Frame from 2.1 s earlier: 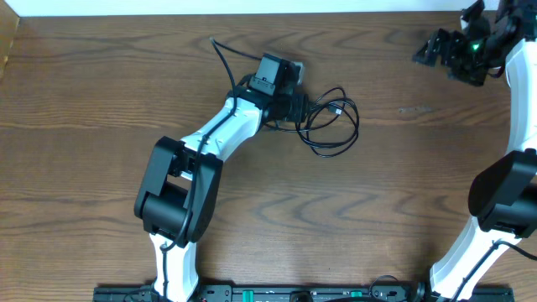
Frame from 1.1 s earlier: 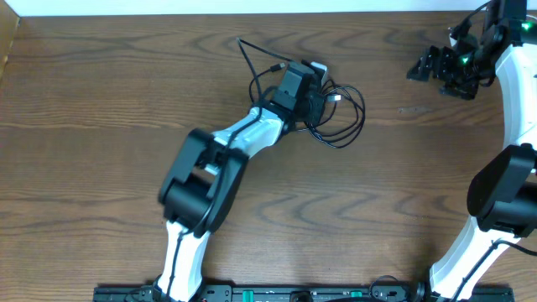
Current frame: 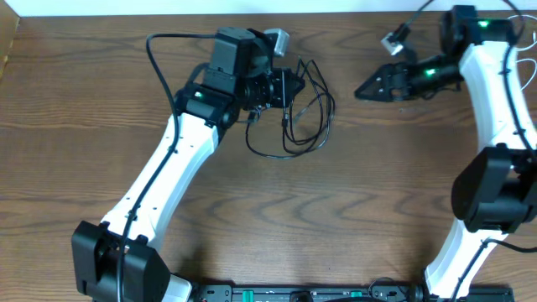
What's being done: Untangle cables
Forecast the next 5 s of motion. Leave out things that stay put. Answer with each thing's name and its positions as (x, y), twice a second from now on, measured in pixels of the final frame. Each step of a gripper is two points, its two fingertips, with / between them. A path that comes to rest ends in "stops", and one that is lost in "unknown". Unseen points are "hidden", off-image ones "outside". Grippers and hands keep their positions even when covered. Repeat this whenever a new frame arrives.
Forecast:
black cable with silver plug: (298, 113) (294, 99) (283, 90) (294, 82) (299, 89) (291, 98) (280, 106) (272, 109) (269, 104) (265, 99) (263, 98)
black cable: (298, 116) (289, 102) (266, 102) (262, 96) (262, 100) (266, 105) (271, 110) (273, 110) (271, 103) (268, 96) (266, 95)
robot's left gripper: (303, 82)/(305, 82) (305, 66)/(307, 67) (257, 44)/(258, 44) (241, 45)/(242, 45) (242, 61)/(243, 61) (240, 65)/(241, 65) (260, 75)/(262, 75) (276, 83)/(278, 83) (272, 67)/(274, 66) (266, 51)/(267, 50) (259, 45)/(260, 44)
robot's right gripper: (354, 95)/(371, 94) (315, 98)/(340, 98) (336, 107)/(368, 116) (374, 111)/(408, 120) (409, 103)/(445, 118) (388, 88)/(411, 95) (353, 78)/(360, 65) (313, 95)/(316, 77) (303, 81)/(305, 65) (280, 71)/(282, 60) (265, 71)/(267, 62)

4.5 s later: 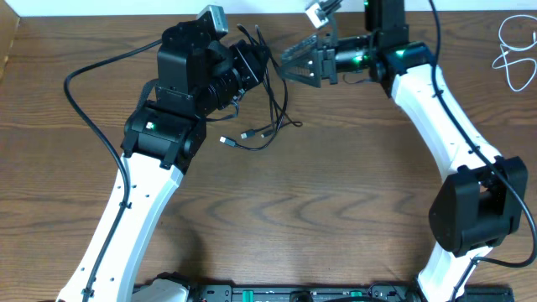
black cable with silver plug: (265, 99) (263, 98) (261, 97) (260, 97) (270, 86) (325, 63) (398, 52) (401, 70) hidden hidden (529, 151)
black cable: (268, 96) (266, 95) (265, 93) (263, 92) (261, 96) (269, 109) (279, 122) stops
robot's left gripper: (266, 51)/(267, 50) (259, 45)/(260, 44) (253, 42)/(254, 41) (257, 44)/(259, 43) (256, 46)/(259, 44) (252, 81)/(254, 80) (246, 93)/(247, 93) stops
robot's right gripper: (280, 71)/(282, 60) (265, 71)/(267, 62) (259, 69)/(260, 61) (249, 72)/(250, 67) (277, 51)/(277, 51) outside outside (503, 13)/(503, 13) outside outside outside

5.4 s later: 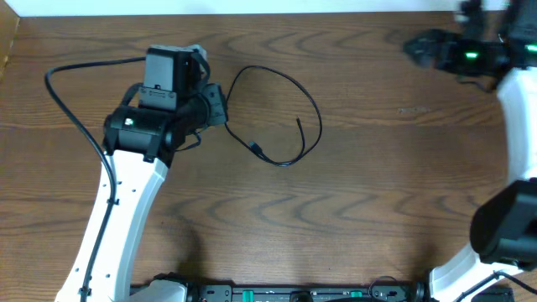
black cable: (279, 122) (276, 124) (274, 125) (272, 126) (274, 124) (277, 121) (328, 113) (405, 108) (459, 126) (475, 130) (465, 124)
robot's left gripper: (217, 99)/(219, 99) (204, 103)/(205, 103) (203, 104)/(205, 104) (203, 108)/(205, 108) (202, 109)/(206, 108) (201, 109)/(207, 108) (200, 109)/(208, 108) (200, 109)/(208, 108) (200, 109)/(209, 106) (199, 104)/(209, 102) (199, 104)/(209, 102)
robot's right gripper: (402, 47)/(433, 54) (305, 94)/(335, 88) (294, 116)/(320, 108) (295, 141)/(316, 137) (312, 141)/(314, 141) (309, 139)/(309, 139) (393, 56)/(393, 56) outside outside outside (484, 74)/(495, 81)

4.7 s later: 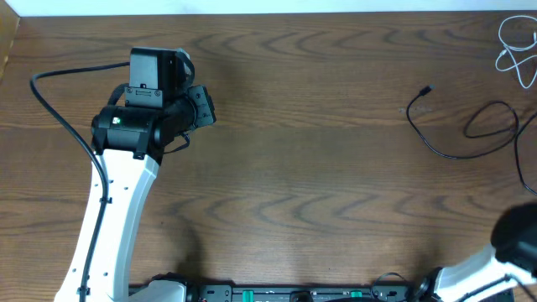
black cable: (472, 128) (460, 121) (449, 113) (446, 111) (446, 111) (445, 111) (452, 116) (475, 127) (498, 137) (498, 131) (498, 131)
robot's left gripper: (200, 104)/(209, 102) (199, 104)/(209, 102) (199, 104)/(209, 102) (199, 104)/(209, 102) (199, 104)/(210, 102) (199, 104)/(210, 102) (199, 105)/(210, 102) (199, 104)/(210, 102) (202, 106)/(212, 103) (187, 110)/(228, 100) (186, 110)/(229, 100)
robot's right gripper: outside (472, 81)/(495, 94) (478, 79)/(498, 93) (420, 80)/(445, 84) (412, 102)/(433, 105) (404, 108)/(422, 109) (419, 108)/(423, 108) (481, 110)/(481, 110) (495, 70)/(521, 86) (473, 60)/(504, 74) (451, 58)/(510, 57)

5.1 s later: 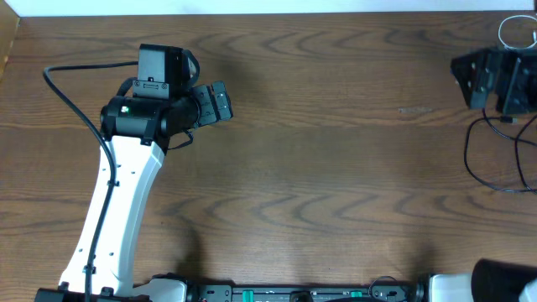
robot's left gripper: (186, 110)/(229, 100) (186, 110)/(228, 100) (186, 110)/(228, 100) (186, 110)/(228, 100) (186, 110)/(228, 100) (186, 110)/(228, 100) (186, 111)/(228, 100) (169, 107)/(214, 97) (149, 143)/(195, 140) (158, 166)/(202, 166) (160, 170)/(203, 170)
robot's right gripper: (454, 65)/(516, 61) (477, 89)/outside (452, 84)/(522, 71) (411, 147)/(466, 136) (406, 164)/(453, 161) (402, 169)/(447, 168) stops

